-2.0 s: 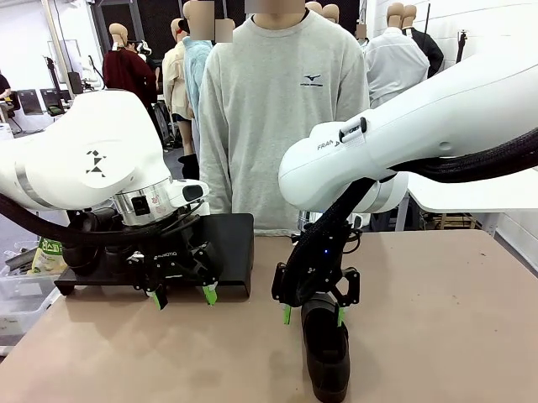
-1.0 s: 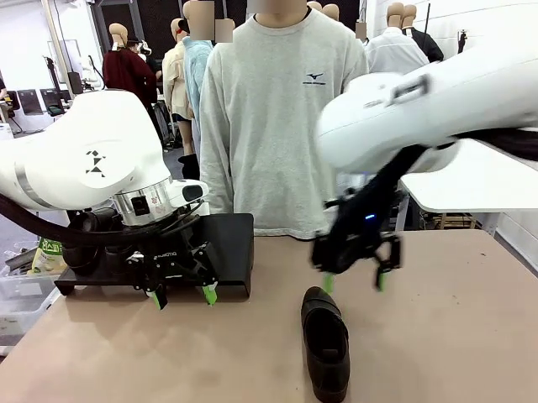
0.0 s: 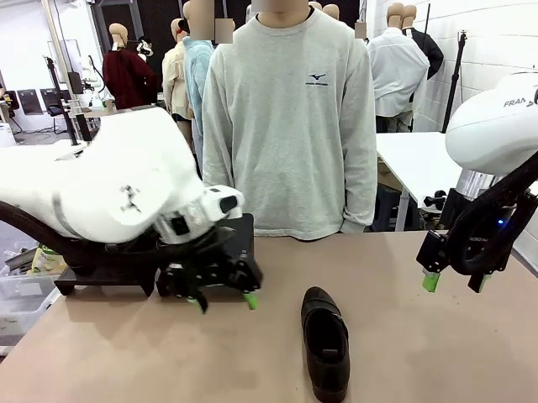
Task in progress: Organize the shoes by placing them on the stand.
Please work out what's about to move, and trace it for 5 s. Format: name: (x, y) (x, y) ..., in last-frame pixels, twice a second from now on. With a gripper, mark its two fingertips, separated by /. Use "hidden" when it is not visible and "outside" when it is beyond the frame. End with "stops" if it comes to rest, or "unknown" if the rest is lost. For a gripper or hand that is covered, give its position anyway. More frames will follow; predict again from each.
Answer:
black leather shoe: (326, 344) (326, 344) (326, 344) (326, 344) (326, 344) (325, 345) (323, 346) (323, 334) (302, 290) (246, 235) (220, 223)
robot's left gripper: (243, 306)/(198, 309) (294, 306)/(247, 312) (304, 318)/(256, 321) (323, 330)/(274, 334) (325, 348)/(277, 352) (317, 368)/(285, 369) (308, 369)/(299, 370) (305, 369)/(303, 369) (300, 312)/(298, 312) (226, 259)/(224, 259) (200, 244)/(198, 245)

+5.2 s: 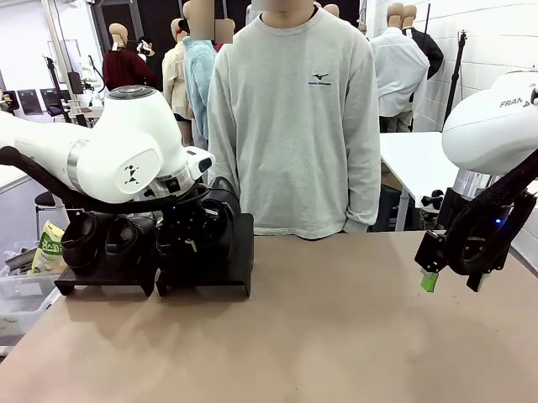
black leather shoe: (217, 222) (218, 225) (221, 227) (221, 230) (221, 233) stops
robot's left gripper: (201, 247)/(199, 247) (201, 252)/(199, 252) (205, 247)/(203, 247) (205, 253)/(204, 253) (207, 256)/(205, 256) (211, 253)/(200, 254) (220, 240)/(193, 242) (223, 220)/(186, 224) stops

